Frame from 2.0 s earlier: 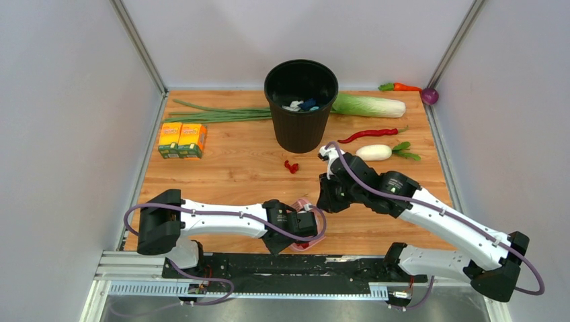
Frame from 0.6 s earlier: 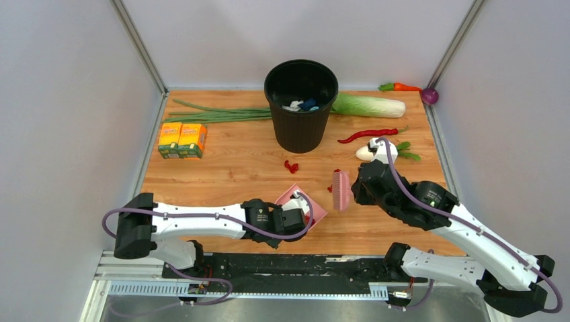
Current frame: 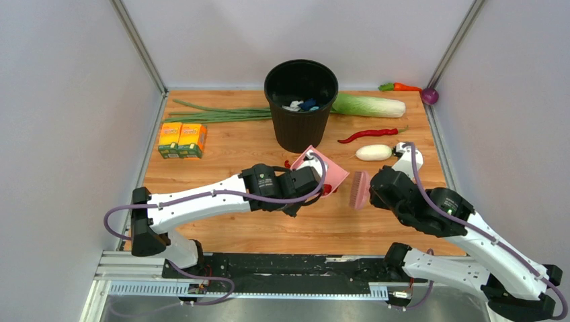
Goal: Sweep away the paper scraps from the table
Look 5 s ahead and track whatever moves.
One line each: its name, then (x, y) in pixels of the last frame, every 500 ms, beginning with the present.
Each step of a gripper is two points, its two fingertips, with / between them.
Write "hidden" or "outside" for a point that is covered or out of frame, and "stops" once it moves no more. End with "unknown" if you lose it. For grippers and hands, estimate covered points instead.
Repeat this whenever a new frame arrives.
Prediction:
pink dustpan: (319, 174) (342, 145) (353, 120) (348, 91) (341, 64) (333, 55) (325, 46) (306, 49) (266, 81) (243, 124) (232, 151)
pink hand brush: (362, 190) (362, 193) (361, 197) (359, 199) (356, 199) (354, 198) (353, 198) (339, 188) (302, 162) (297, 170) (298, 188)
red paper scrap, crumpled: (326, 189) (342, 161) (352, 132) (343, 102) (330, 77) hidden hidden hidden hidden hidden hidden
red paper scrap, long and twisted: (291, 166) hidden (291, 166) (291, 166) (291, 166) (291, 166) (291, 166) (291, 166) (291, 166) hidden (289, 182)
robot's left gripper: (289, 200)/(295, 205) (313, 171)/(320, 176) (320, 146)/(327, 150) (324, 114)/(331, 115) (328, 102)/(333, 99) (327, 80)/(329, 74) (323, 71)/(321, 65) (313, 80)/(315, 75) (258, 126)/(264, 125) (222, 177)/(229, 178) (219, 188)/(226, 189)
robot's right gripper: (372, 188)/(374, 189) (375, 191)/(377, 192) (375, 196)/(377, 197) (372, 198)/(373, 198) (370, 197)/(372, 198) (370, 197)/(372, 198) (368, 197)/(370, 198) (356, 183)/(358, 183) (317, 158)/(319, 159) (311, 150)/(313, 150) (315, 180)/(316, 181)

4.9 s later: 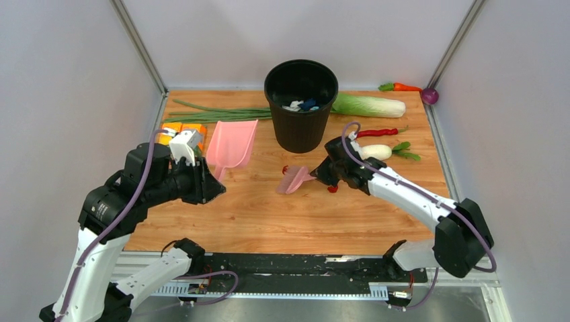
pink dustpan: (231, 149) (234, 158) (249, 179) (269, 206) (267, 221) (279, 224) (284, 225) (286, 227) (289, 218) (292, 206) (299, 193)
pink hand brush: (296, 179) (306, 203) (322, 205) (331, 198) (331, 201) (325, 198) (309, 197) (291, 201) (294, 198) (300, 190) (324, 173)
red paper scrap, long and twisted: (289, 171) (295, 199) (302, 208) (302, 209) (302, 209) (302, 209) (302, 209) hidden hidden hidden hidden
robot's left gripper: (219, 186)/(226, 188) (221, 194)/(227, 195) (226, 212)/(233, 214) (242, 226)/(249, 230) (236, 235)/(242, 241) (245, 240)/(251, 246) (251, 242)/(255, 248) (251, 243)/(256, 249) (255, 239)/(260, 246) (258, 227)/(264, 233) (264, 219)/(270, 225)
robot's right gripper: (312, 174)/(313, 175) (325, 199)/(326, 200) (342, 193)/(343, 194) (346, 193)/(348, 193) (339, 189)/(341, 189) (331, 185)/(333, 185) (299, 188)/(301, 187) (290, 197)/(291, 196) (295, 194)/(296, 193) (308, 183)/(310, 183) (342, 167)/(344, 167)

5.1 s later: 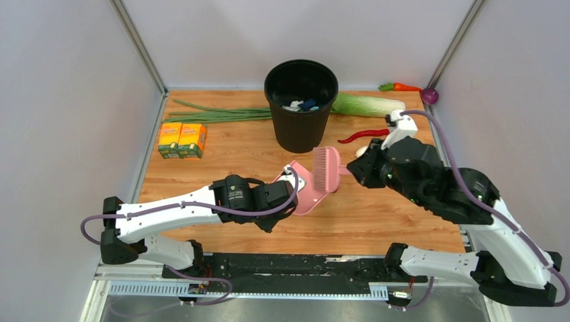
pink dustpan: (300, 190) (311, 161) (325, 126) (335, 92) (331, 67) (327, 48) (320, 50) (307, 98) (294, 146) (281, 177) (280, 187)
pink hand brush: (330, 169) (340, 170) (352, 172) (360, 174) (354, 176) (348, 174) (347, 172) (352, 171) (355, 170) (343, 176) (324, 188)
red paper scrap, long and twisted: hidden hidden hidden (324, 100) (320, 77) (314, 77) (305, 107) stops
robot's left gripper: (267, 216)/(273, 222) (291, 185)/(297, 190) (309, 152)/(316, 156) (317, 124)/(323, 125) (327, 103)/(330, 100) (328, 81)/(328, 76) (327, 77)/(328, 72) (317, 116)/(322, 116) (265, 181)/(272, 184) (249, 206)/(256, 210) (250, 207)/(257, 211)
robot's right gripper: (351, 164)/(353, 164) (402, 167)/(403, 168) (396, 170)/(398, 171) (380, 176)/(382, 177) (375, 176)/(376, 177) (366, 174)/(367, 174) (365, 169)/(367, 170) (363, 151)/(365, 151) (361, 163)/(362, 163) (347, 164)/(348, 164) (333, 176)/(334, 176)

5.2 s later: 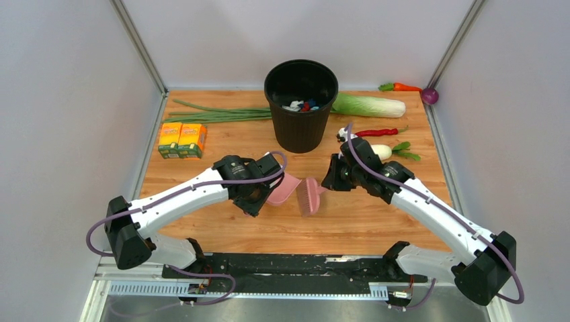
pink dustpan: (280, 191) (274, 197) (281, 217) (288, 223) (289, 223) (289, 223) (291, 223) (295, 218) (302, 211) (309, 202) (317, 193)
pink hand brush: (312, 195) (316, 177) (323, 176) (315, 187) (301, 193) hidden (300, 197) (317, 193) (334, 190) (350, 192) (362, 195)
robot's left gripper: (248, 210)/(254, 214) (240, 217)/(246, 221) (250, 232)/(255, 238) (256, 233)/(260, 239) (256, 234)/(260, 240) (256, 233)/(260, 239) (258, 234)/(263, 240) (261, 233)/(265, 238) (268, 224)/(273, 229) (274, 214)/(279, 220) (277, 209)/(282, 215)
robot's right gripper: (324, 183)/(325, 183) (326, 156)/(327, 156) (332, 165)/(334, 165) (322, 174)/(324, 174) (300, 183)/(302, 182) (301, 187)/(302, 187) (308, 188)/(309, 188) (326, 182)/(328, 182) (347, 182)/(349, 182) (364, 187)/(366, 187) (380, 192)/(382, 192)

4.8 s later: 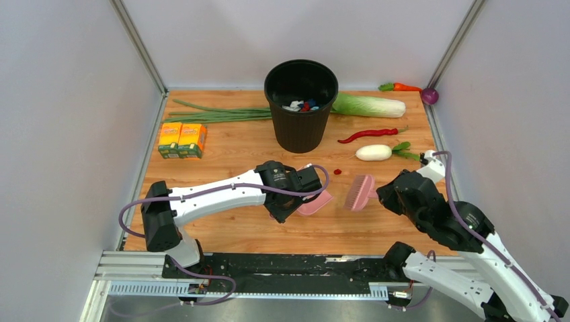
pink dustpan: (311, 198) (325, 186) (334, 159) (341, 135) (342, 117) (339, 91) (331, 68) (322, 59) (313, 50) (301, 70) (277, 152)
pink hand brush: (362, 193) (362, 198) (360, 202) (358, 205) (356, 206) (355, 206) (354, 205) (356, 202) (359, 198) (357, 188) (347, 159)
red paper scrap, medium wad: hidden hidden hidden hidden hidden (324, 100) (322, 82) hidden hidden hidden hidden
robot's left gripper: (274, 212)/(279, 218) (287, 200)/(292, 206) (303, 175)/(309, 180) (310, 159)/(317, 163) (313, 148)/(320, 151) (317, 121)/(324, 122) (327, 101)/(331, 98) (325, 75)/(324, 69) (323, 74)/(323, 68) (283, 121)/(289, 120) (253, 188)/(260, 190)
robot's right gripper: (379, 190)/(380, 190) (378, 194)/(380, 195) (376, 198)/(377, 199) (375, 201)/(377, 202) (373, 201)/(375, 202) (371, 201)/(372, 202) (372, 201)/(373, 201) (372, 201)/(373, 201) (372, 200)/(374, 201) (370, 178)/(371, 179) (359, 151)/(360, 152)

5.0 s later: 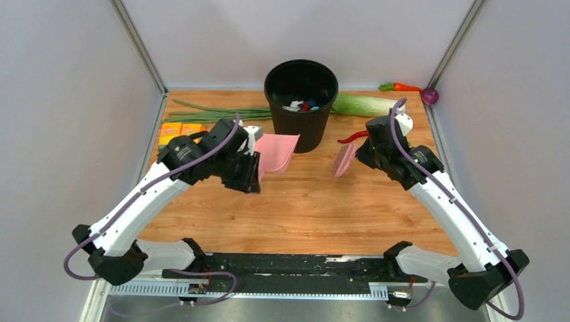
pink dustpan: (276, 155) (254, 172) (249, 182) (258, 198) (275, 214) (281, 221) (290, 225) (289, 226) (284, 227) (286, 223) (293, 213)
pink hand brush: (346, 158) (341, 176) (324, 200) (330, 212) (340, 213) (346, 207) (335, 201) (302, 204) (296, 208) (306, 209) (320, 205)
red paper scrap, tiny: hidden (330, 171) (308, 195) (311, 210) (313, 214) (313, 214) (313, 214) hidden hidden hidden hidden
robot's left gripper: (252, 189)/(259, 190) (234, 209)/(241, 210) (228, 218)/(235, 219) (231, 228)/(239, 231) (246, 235)/(253, 240) (245, 237)/(250, 243) (253, 239)/(257, 245) (253, 238)/(257, 245) (249, 240)/(253, 246) (251, 237)/(255, 243) (254, 234)/(259, 240)
robot's right gripper: (359, 151)/(361, 152) (355, 162)/(356, 163) (341, 184)/(342, 185) (350, 192)/(352, 193) (355, 197)/(357, 198) (360, 191)/(362, 191) (342, 183)/(343, 183) (303, 193)/(305, 193) (298, 197)/(299, 196) (315, 197)/(317, 197) (346, 179)/(348, 179)

